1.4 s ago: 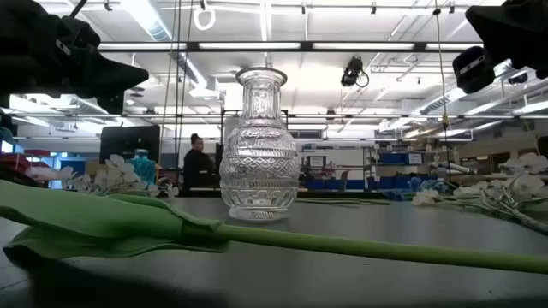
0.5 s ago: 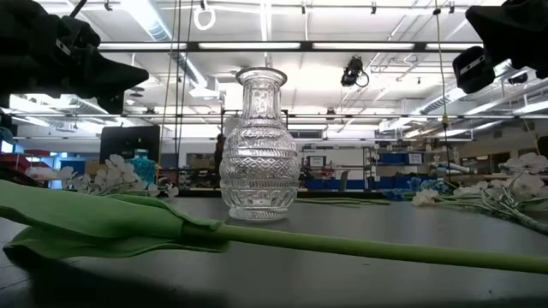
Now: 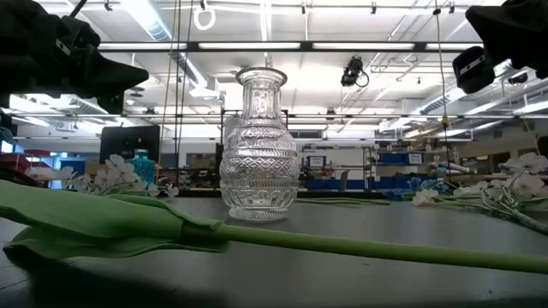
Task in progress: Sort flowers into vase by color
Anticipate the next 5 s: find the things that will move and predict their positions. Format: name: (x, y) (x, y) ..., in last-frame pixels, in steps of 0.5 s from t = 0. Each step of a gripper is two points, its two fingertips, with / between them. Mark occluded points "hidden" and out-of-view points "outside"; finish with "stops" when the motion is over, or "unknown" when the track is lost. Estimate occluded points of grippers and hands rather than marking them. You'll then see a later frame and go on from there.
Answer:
blue flower bunch: (420, 189) (420, 189) (420, 189) (420, 189) (420, 189) (420, 189) (420, 189) (420, 189) (420, 189) (420, 189) (407, 183)
robot's left gripper: (147, 76)/(146, 74) (147, 76)/(146, 74) (147, 74)/(146, 73) (148, 73)/(147, 71) (150, 66)/(149, 63) (148, 51)/(147, 48) (151, 56)/(150, 53) (152, 63)/(151, 61) (153, 83)/(153, 81) (153, 97)/(153, 94) (153, 97)/(153, 95)
robot's right gripper: (468, 13)/(466, 15) (468, 13)/(466, 15) (468, 13)/(466, 15) outside/(454, 1) (427, 51)/(427, 53) (403, 65)/(403, 66) (391, 112)/(391, 113) (400, 157)/(413, 160) (416, 185)/(443, 185) (419, 202)/(436, 201) (419, 197)/(423, 197)

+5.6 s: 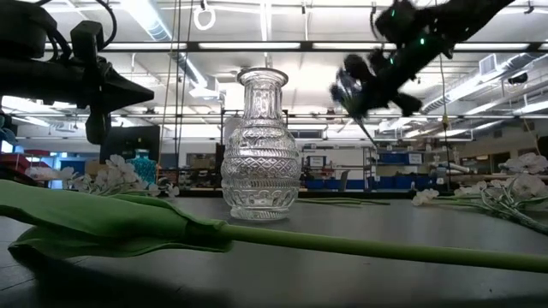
blue flower bunch: (354, 101) (321, 69) (288, 36) (266, 19) (267, 22) (267, 27) (258, 34) (249, 40) (242, 46) stops
robot's left gripper: (153, 97)/(153, 95) (153, 97)/(153, 95) (152, 95)/(152, 93) (150, 68)/(149, 66) (155, 27)/(154, 23) outside outside outside outside outside outside
robot's right gripper: (348, 109)/(349, 110) (313, 38)/(314, 41) outside outside outside outside outside (241, 12)/(240, 18) (239, 25)/(238, 36) (241, 9)/(237, 42) outside/(250, 15)

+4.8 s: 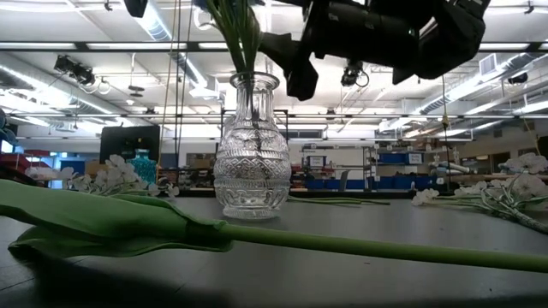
blue flower bunch: (241, 48) (243, 48) (249, 56) (250, 58) (242, 62) stops
robot's left gripper: outside outside (156, 0)/outside outside (162, 48)/(164, 34) (63, 76)/(73, 68) outside outside outside outside outside
robot's right gripper: outside/(241, 30) outside outside/(265, 21) (281, 19)/(286, 63) outside outside outside/(355, 38) (350, 27)/(357, 62) (351, 23)/(358, 60) (357, 16)/(363, 55) (346, 17)/(352, 54)

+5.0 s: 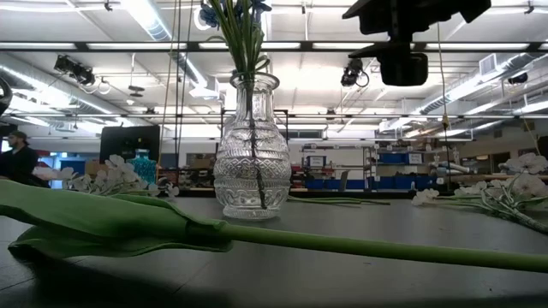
blue flower bunch: hidden hidden hidden (94, 7) hidden hidden hidden hidden hidden (303, 12) (323, 18)
robot's left gripper: outside outside (48, 4)/(50, 2) outside outside outside outside outside outside outside outside
robot's right gripper: (346, 17)/(352, 54) (342, 12)/(348, 50) outside outside outside outside outside outside outside outside outside

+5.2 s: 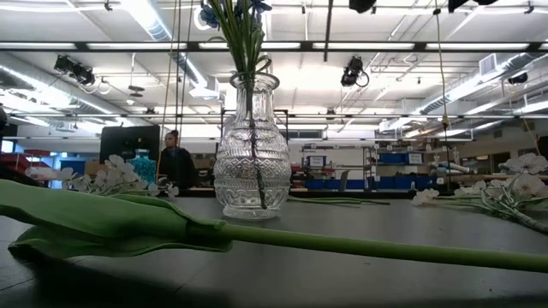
blue flower bunch: (329, 21) (295, 21) (275, 25) (259, 46) (260, 53) (263, 54) (265, 58) stops
robot's right gripper: outside outside outside outside outside/(257, 6) outside outside outside/(291, 35) outside/(327, 19) (380, 57)/(384, 86) (402, 67)/(411, 96)

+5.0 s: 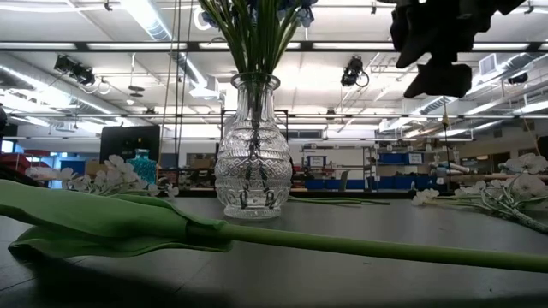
robot's right gripper: (401, 67)/(409, 95) (421, 95)/(444, 121) (515, 89)/outside outside outside outside outside outside (438, 96)/(483, 131) (368, 63)/(390, 104) (389, 140)/(413, 156)

